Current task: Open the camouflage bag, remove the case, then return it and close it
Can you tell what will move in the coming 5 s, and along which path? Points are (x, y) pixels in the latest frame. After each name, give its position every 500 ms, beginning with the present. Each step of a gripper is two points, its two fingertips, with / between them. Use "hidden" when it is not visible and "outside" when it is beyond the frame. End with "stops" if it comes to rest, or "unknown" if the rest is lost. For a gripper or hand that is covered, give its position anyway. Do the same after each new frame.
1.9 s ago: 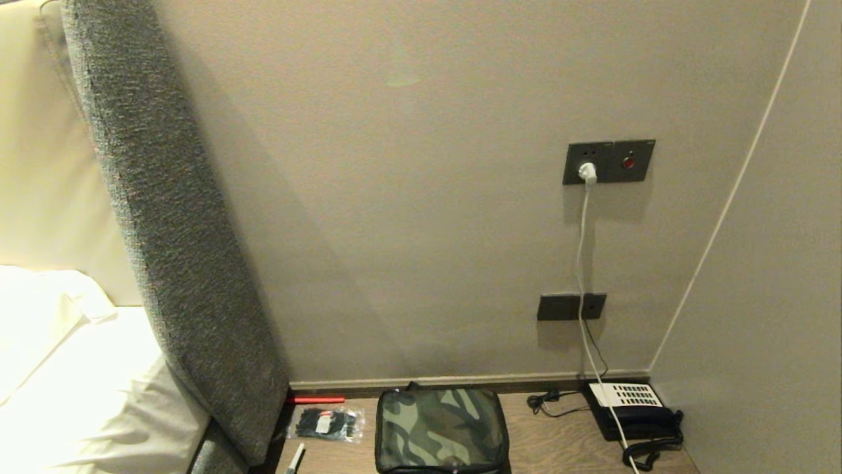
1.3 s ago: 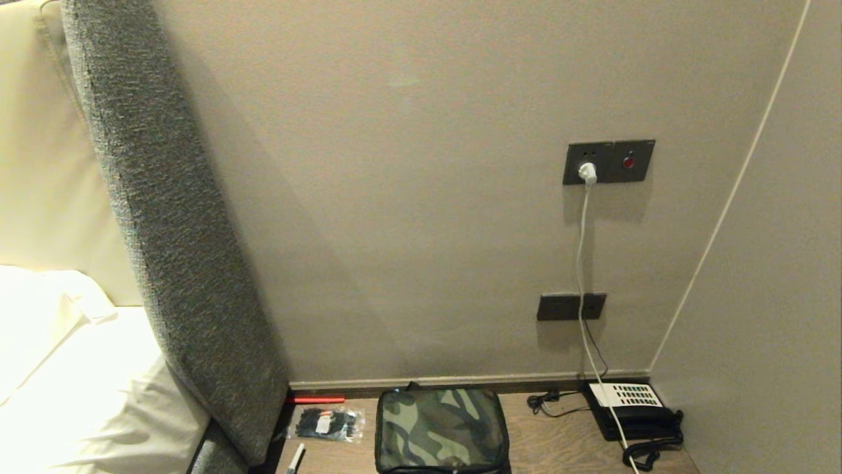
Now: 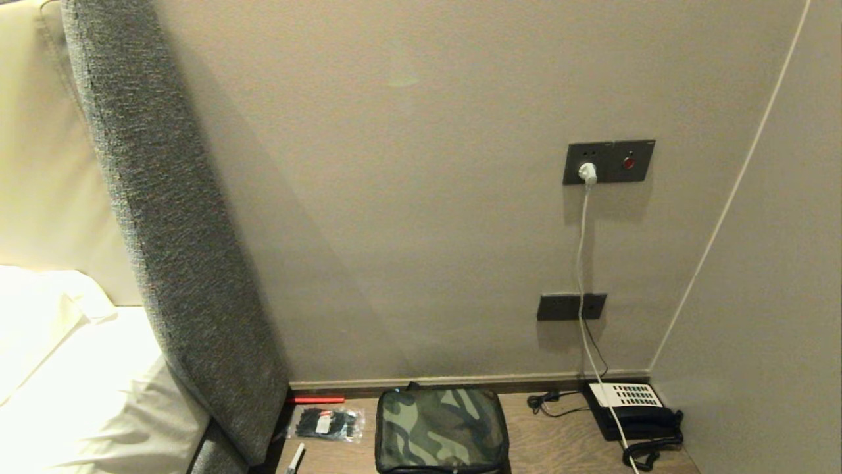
camouflage bag: (442, 433) (442, 433) (442, 433) (442, 433) (442, 431) (442, 422) (441, 407) (441, 392) (441, 376) (442, 360) (442, 345)

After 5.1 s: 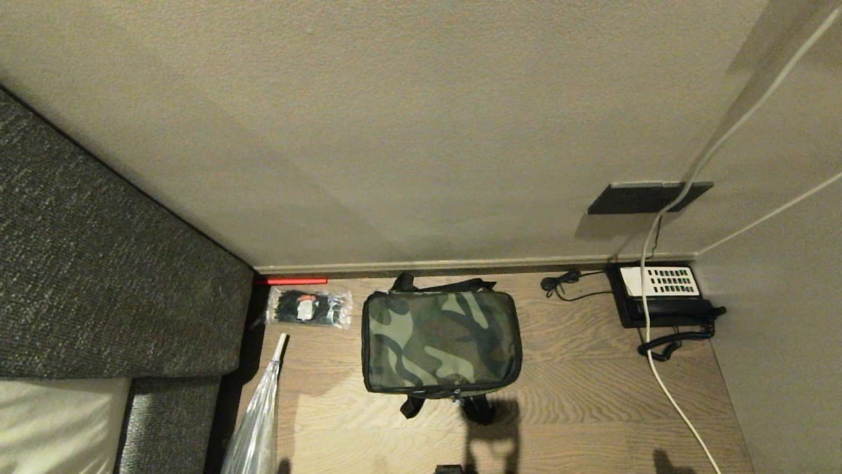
camouflage bag: (442, 344) (442, 331) (442, 320) (443, 310) stops

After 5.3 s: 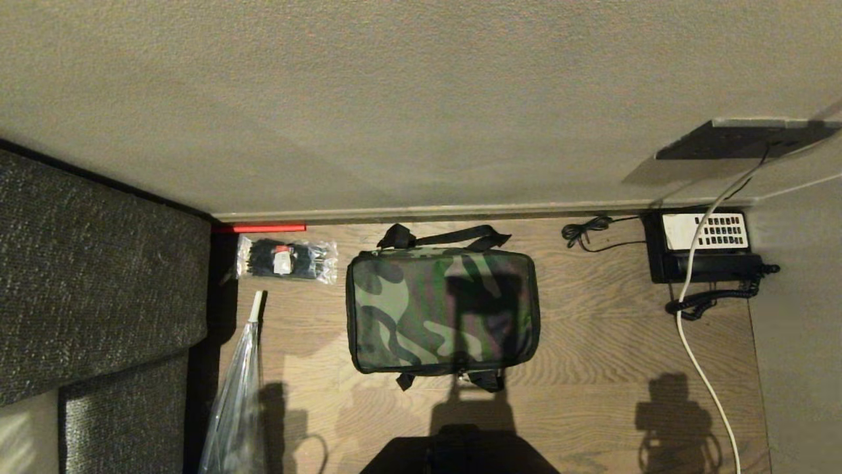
camouflage bag: (443, 311) (442, 269) stops
robot's right gripper: outside outside outside outside outside outside outside outside outside (640, 349)/(641, 348) (536, 321)/(537, 321)

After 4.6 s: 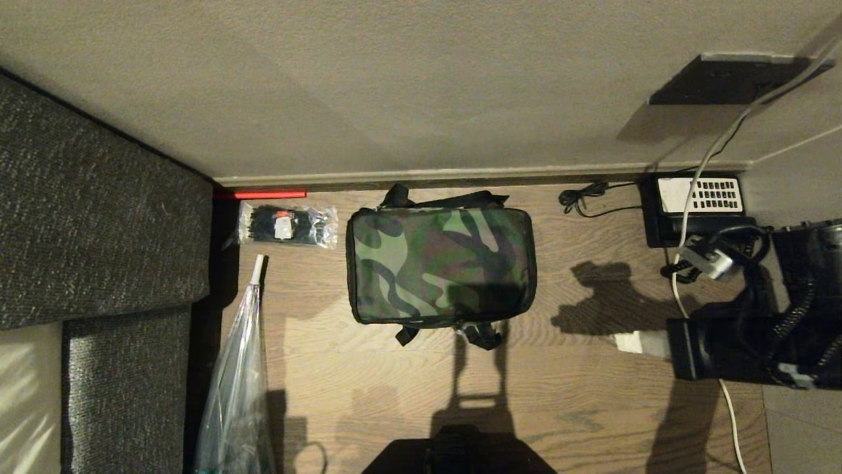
robot's right gripper: (612, 337)/(613, 337) (523, 326)/(525, 326) (476, 347)/(480, 345) (445, 348)/(480, 336) (431, 349)/(476, 339) (416, 335)/(464, 330) (426, 332)/(453, 329) (443, 319)/(445, 319) (457, 326)/(459, 326) (469, 338)/(471, 337) (488, 326)/(490, 325)

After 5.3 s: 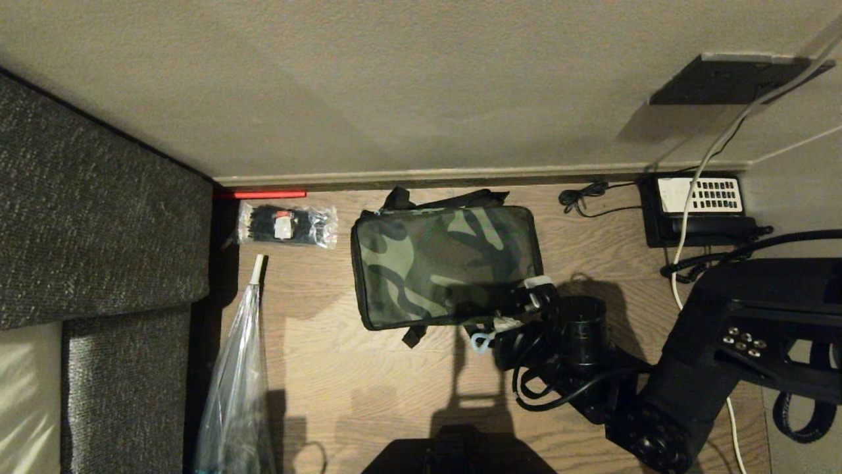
robot's right gripper: (497, 321)/(499, 320) (519, 311)/(521, 311) (536, 306)/(538, 306) (532, 313)/(533, 313) (511, 326)/(513, 325) (504, 326)/(536, 317) (530, 267)/(572, 264) (552, 246)/(585, 244) (558, 262)/(559, 262) (539, 260)/(540, 260) (530, 276)/(531, 275)

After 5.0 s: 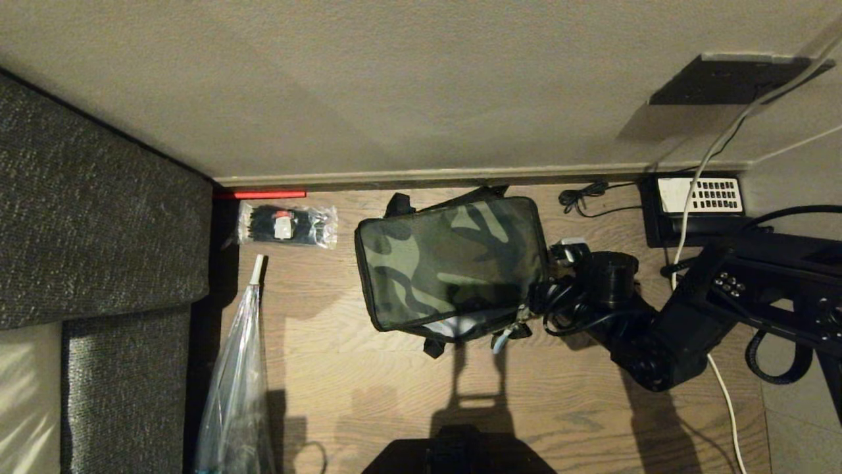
robot's right gripper: (530, 276)/(531, 275) (519, 288)/(520, 288) (530, 303)/(531, 302) (557, 320)/(558, 320) (525, 357)/(526, 356) (490, 355)/(518, 346) (472, 359)/(510, 350) (457, 343)/(500, 337) (465, 365)/(509, 352) (457, 362)/(501, 353) (450, 348)/(495, 338)

